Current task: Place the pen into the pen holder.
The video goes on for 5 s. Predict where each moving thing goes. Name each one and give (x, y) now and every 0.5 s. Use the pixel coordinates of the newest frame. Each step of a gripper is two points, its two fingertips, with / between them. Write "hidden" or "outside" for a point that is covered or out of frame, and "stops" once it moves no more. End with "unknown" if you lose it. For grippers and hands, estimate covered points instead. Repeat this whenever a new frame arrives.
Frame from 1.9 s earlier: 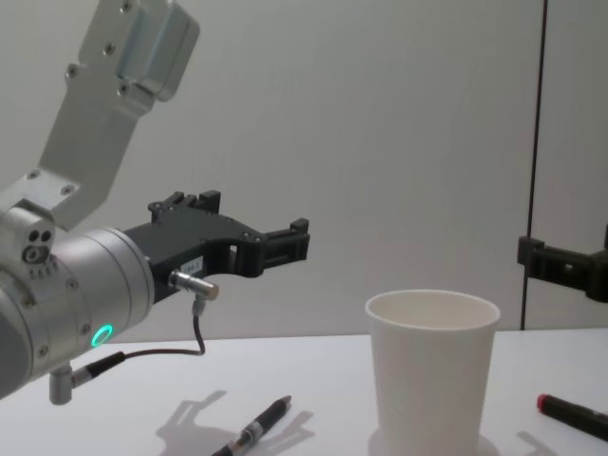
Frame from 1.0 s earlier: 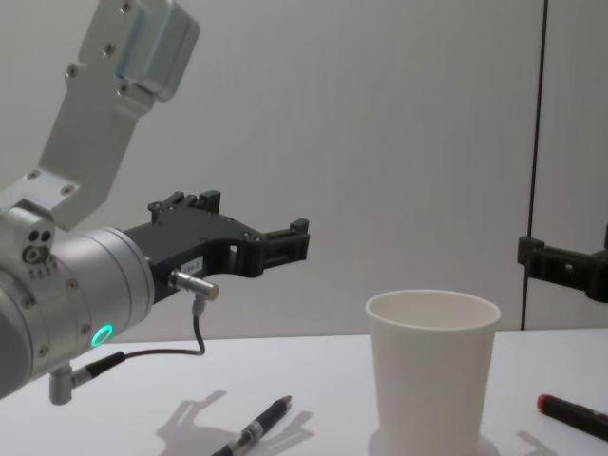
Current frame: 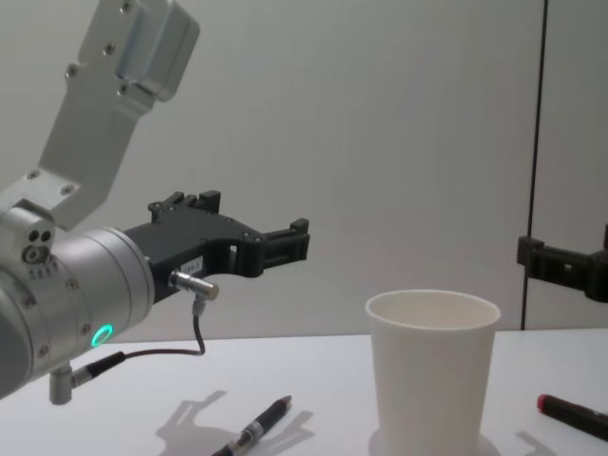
black marker with red ends: (606, 430) (606, 430) (606, 430) (606, 430) (606, 430) (606, 430) (606, 430) (606, 430) (606, 429) (606, 388) (586, 346)
right gripper: (524, 251)/(606, 236) (511, 250)/(591, 232) (525, 285)/(594, 263) (554, 351)/(606, 321) (575, 416)/(606, 379) (578, 432)/(606, 396) (587, 432)/(606, 408) (597, 428)/(606, 413) (599, 427)/(606, 413) (583, 381)/(594, 368) (554, 335)/(567, 322)

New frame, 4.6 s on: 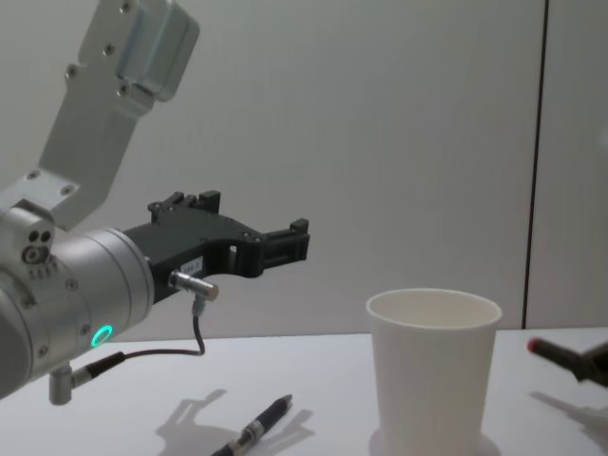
black marker with red ends: (606, 377) (580, 339) (555, 300) (529, 261) (476, 187) (448, 185) (420, 183) (386, 215) (419, 276) (444, 329) (447, 339)
right gripper: (579, 370)/(591, 356) (548, 326)/(561, 313) (517, 283)/(531, 269) (486, 240)/(502, 226) (436, 162)/(453, 148) (410, 158)/(428, 145) (383, 154)/(402, 141) (351, 185)/(370, 173) (319, 201)/(354, 185) (300, 209)/(364, 182) (393, 212)/(464, 185)

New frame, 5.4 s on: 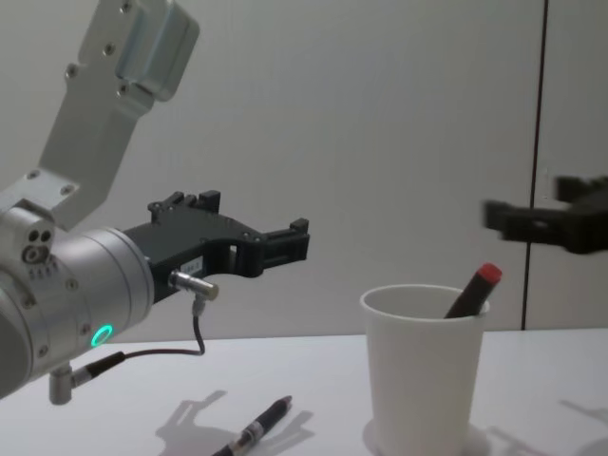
left gripper: (211, 201)/(301, 232) (211, 229)/(301, 260) (199, 285)/(290, 315) (174, 370)/(268, 398) (166, 408)/(262, 434) (164, 433)/(261, 452) (170, 443)/(265, 454) (180, 444)/(270, 454) (186, 445)/(265, 454) (190, 446)/(257, 454) (194, 448)/(249, 454)

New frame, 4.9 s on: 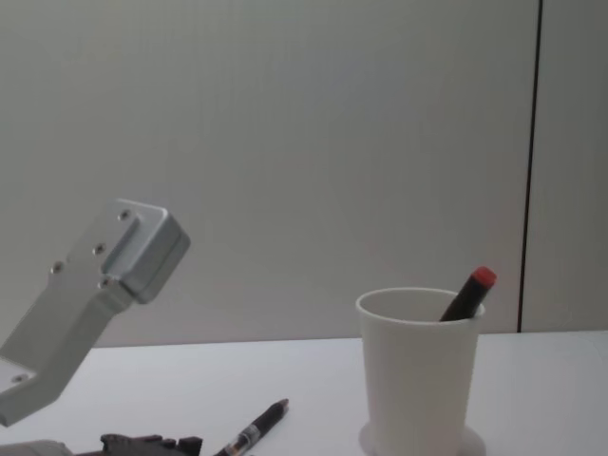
black ballpoint pen: (238, 445) (238, 445) (238, 445) (237, 447) (237, 448) (235, 441) (229, 388) (222, 255) (213, 105) hidden hidden
left gripper: (193, 447)/(250, 454) (197, 449)/(243, 454) (201, 451)/(237, 454) (204, 453)/(229, 454) (205, 453)/(227, 454) (204, 446)/(225, 450) (197, 395)/(220, 402) (194, 260)/(218, 267) (186, 111)/(211, 117) (178, 20)/(202, 22) (173, 0)/(196, 0)

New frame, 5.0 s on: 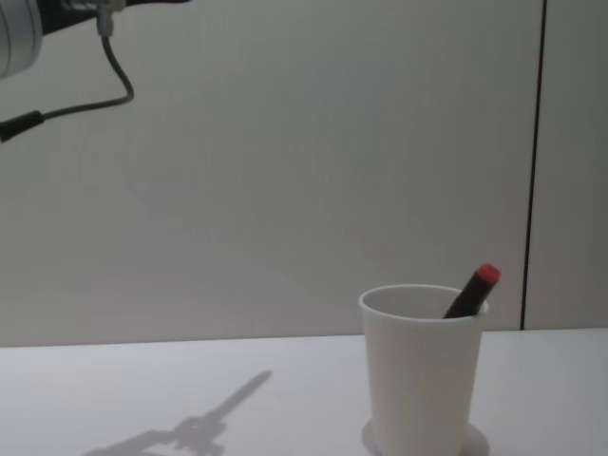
black ballpoint pen: hidden hidden hidden hidden hidden (239, 0) (232, 1) (224, 3) (212, 3) (204, 6) (200, 9)
left gripper: (173, 0)/(196, 0) (176, 0)/(199, 0) (194, 0)/(217, 0) (200, 0)/(222, 0) (206, 0)/(228, 0) (210, 0)/(232, 0) (204, 0)/(226, 3) (197, 0)/(219, 6) (186, 0)/(208, 6) (177, 2)/(200, 8) (174, 5)/(197, 10)
right gripper: outside (606, 0)/(606, 13) (537, 0)/(561, 0) (442, 0)/(467, 5) (351, 0)/(375, 8) (287, 0)/(304, 0) (271, 0)/(286, 1) (257, 0)/(270, 5) (254, 0)/(268, 17) (238, 0)/(249, 4) (233, 0)/(244, 6)

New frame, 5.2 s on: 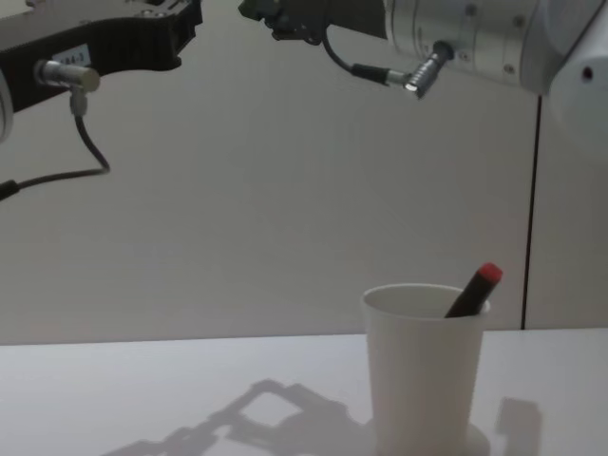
black ballpoint pen: (199, 9) (199, 9) (199, 9) (199, 9) (201, 9) (209, 6) (212, 3) (268, 1) (344, 0) (398, 8) (445, 60)
left gripper: (173, 6)/(196, 11) (173, 6)/(196, 11) (173, 6)/(196, 12) (173, 7)/(196, 12) (170, 5)/(198, 12) (152, 0)/(210, 12) (124, 0)/(231, 13) (119, 0)/(236, 13) stops
right gripper: (232, 0)/(243, 9) (227, 0)/(234, 0) (225, 0)/(230, 0) (225, 0)/(230, 0) (225, 0)/(230, 0) (227, 0)/(231, 0) (229, 0)/(233, 0) (279, 0)/(287, 0) (349, 0)/(360, 0) (392, 0)/(407, 0) (424, 27)/(441, 21)

